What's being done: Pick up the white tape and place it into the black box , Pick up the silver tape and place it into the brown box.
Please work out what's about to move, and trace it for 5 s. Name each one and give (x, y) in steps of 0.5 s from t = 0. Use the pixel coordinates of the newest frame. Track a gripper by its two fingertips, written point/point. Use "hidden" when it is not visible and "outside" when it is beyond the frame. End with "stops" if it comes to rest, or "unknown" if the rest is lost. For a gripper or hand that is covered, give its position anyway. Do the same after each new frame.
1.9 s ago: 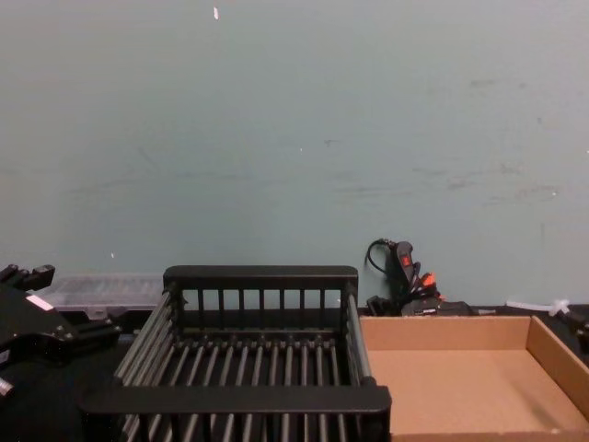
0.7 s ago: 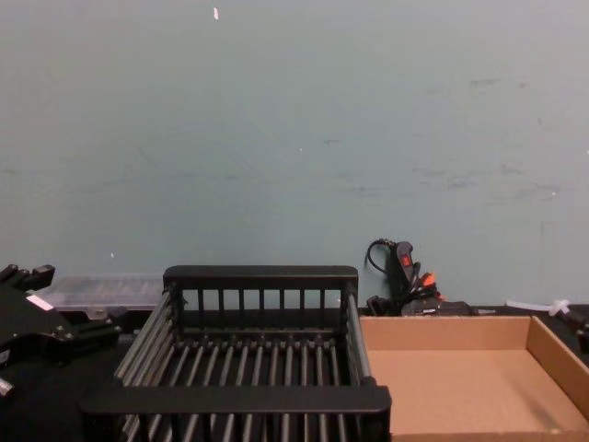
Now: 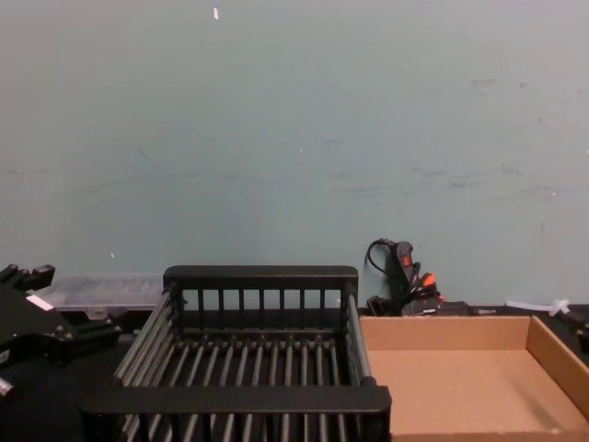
robot's right gripper: (571, 309)/outside (576, 305)/outside (575, 313)/outside (566, 331)/outside (565, 383)/outside outside outside outside outside outside outside

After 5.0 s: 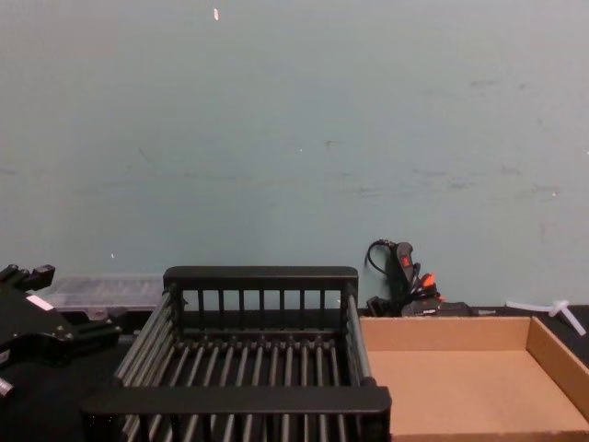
silver tape roll: hidden hidden hidden (537, 351) (514, 325) (478, 331) (478, 350) (477, 369) (477, 380) stops
robot's right gripper: outside outside outside (565, 363)/(577, 359) (533, 289)/(544, 285) (488, 305)/(499, 301) (485, 321)/(496, 317) (473, 322)/(502, 312) (459, 326)/(515, 308) (460, 325)/(522, 306) (479, 354)/(544, 334)

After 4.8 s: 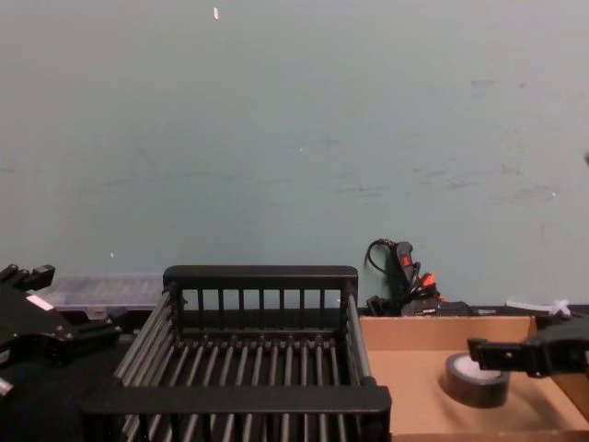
robot's right gripper: (474, 339)/(538, 319) (466, 393)/(531, 366) outside outside outside outside outside outside outside outside outside

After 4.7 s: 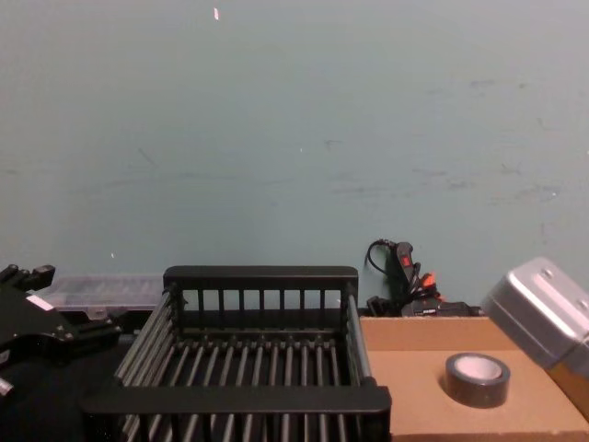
white tape roll: hidden hidden hidden hidden hidden hidden (386, 405) (357, 309) (314, 275) (286, 298) (281, 327)
robot's right gripper: outside outside outside outside outside outside (414, 361)/(422, 356) (389, 259)/(396, 255) (345, 228)/(353, 225) (315, 260)/(322, 256) (311, 283)/(318, 279)

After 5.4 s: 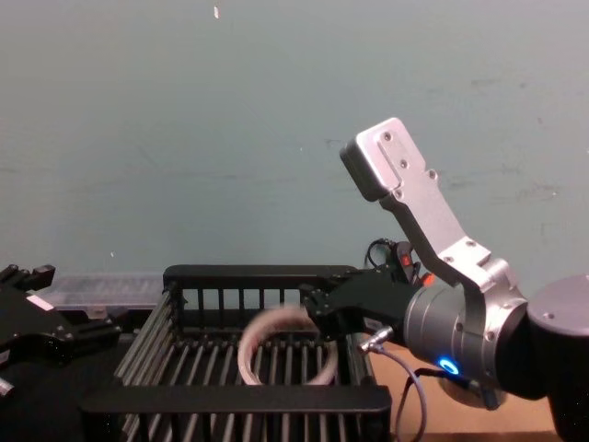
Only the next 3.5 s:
white tape roll: (288, 351) (292, 361) (296, 372) (298, 378) stops
robot's right gripper: (308, 283)/(320, 277) (291, 291)/(331, 269) (290, 290)/(351, 256) (382, 260)/(445, 229) (490, 295)/(556, 265) (515, 320)/(583, 291) stops

